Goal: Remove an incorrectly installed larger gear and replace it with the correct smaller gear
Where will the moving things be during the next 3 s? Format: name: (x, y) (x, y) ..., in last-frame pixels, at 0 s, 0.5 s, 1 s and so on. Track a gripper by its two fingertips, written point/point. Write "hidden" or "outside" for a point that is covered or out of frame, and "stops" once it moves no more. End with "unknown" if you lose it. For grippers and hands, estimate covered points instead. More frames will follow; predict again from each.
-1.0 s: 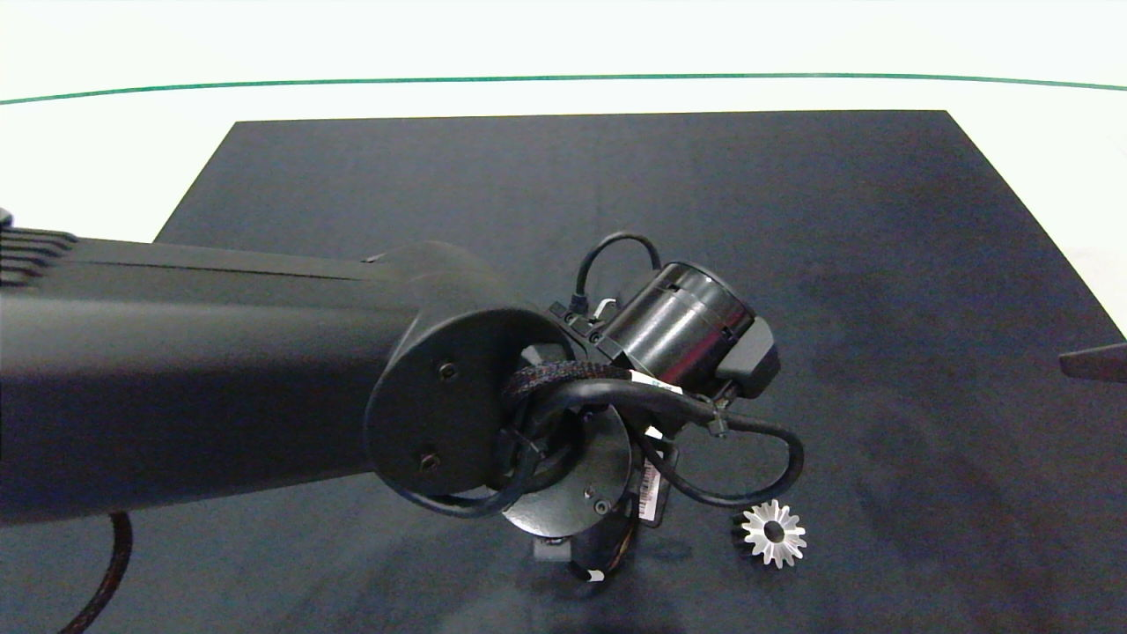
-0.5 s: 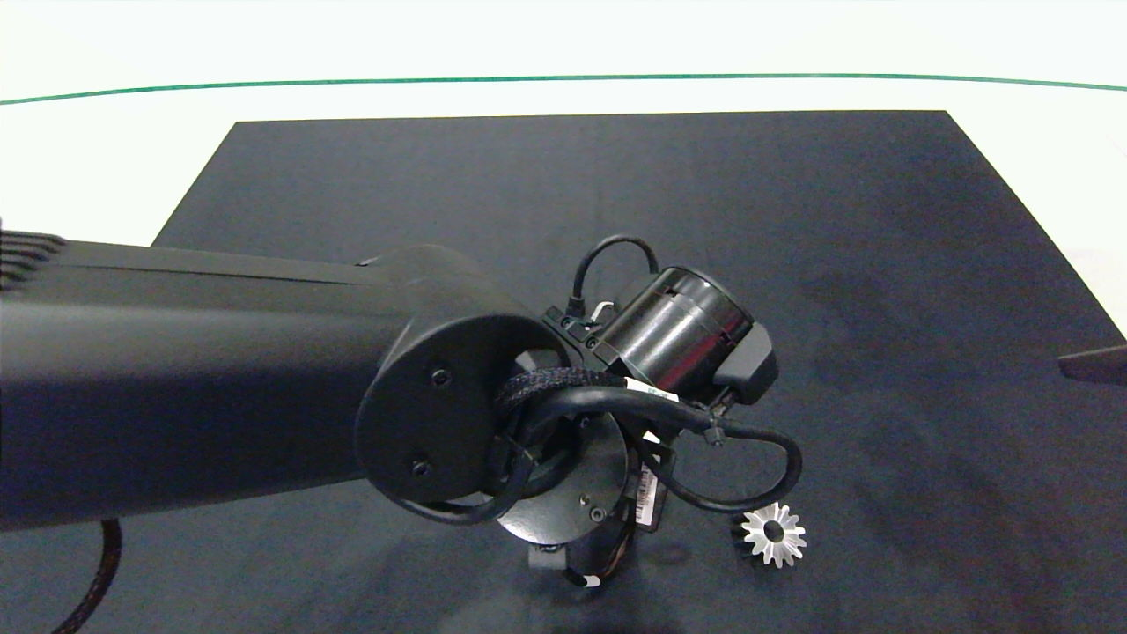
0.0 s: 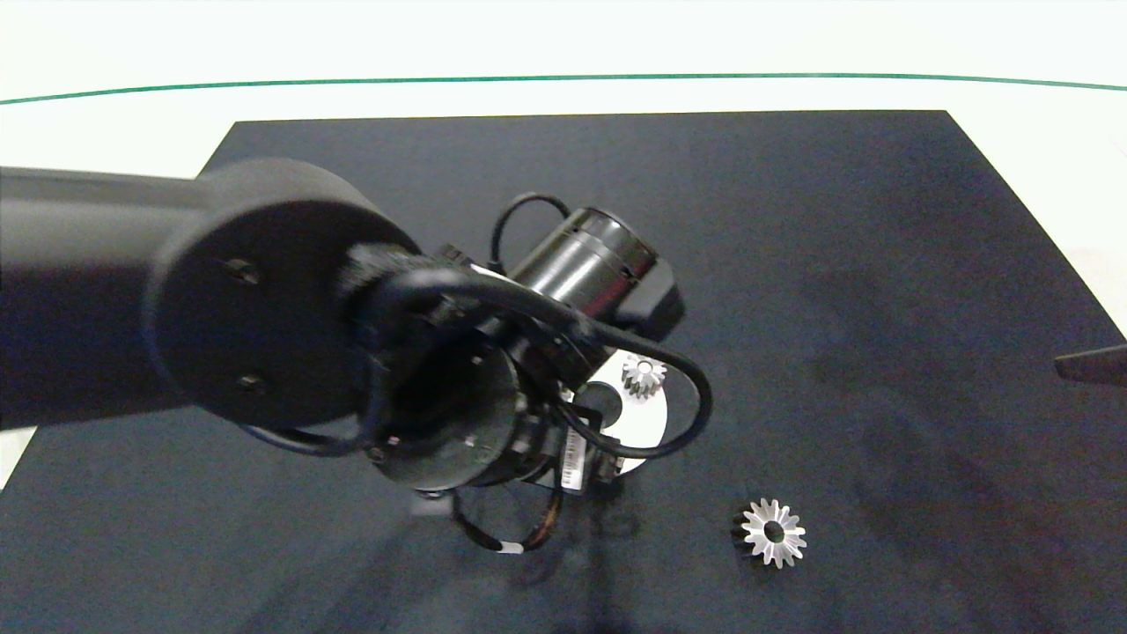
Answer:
robot's left gripper: (473, 423)/(587, 456) (181, 391)/(327, 380) outside/(17, 407) outside outside outside outside
robot's right gripper: (1070, 359)/outside (1076, 376)/outside (1100, 410)/outside outside outside stops

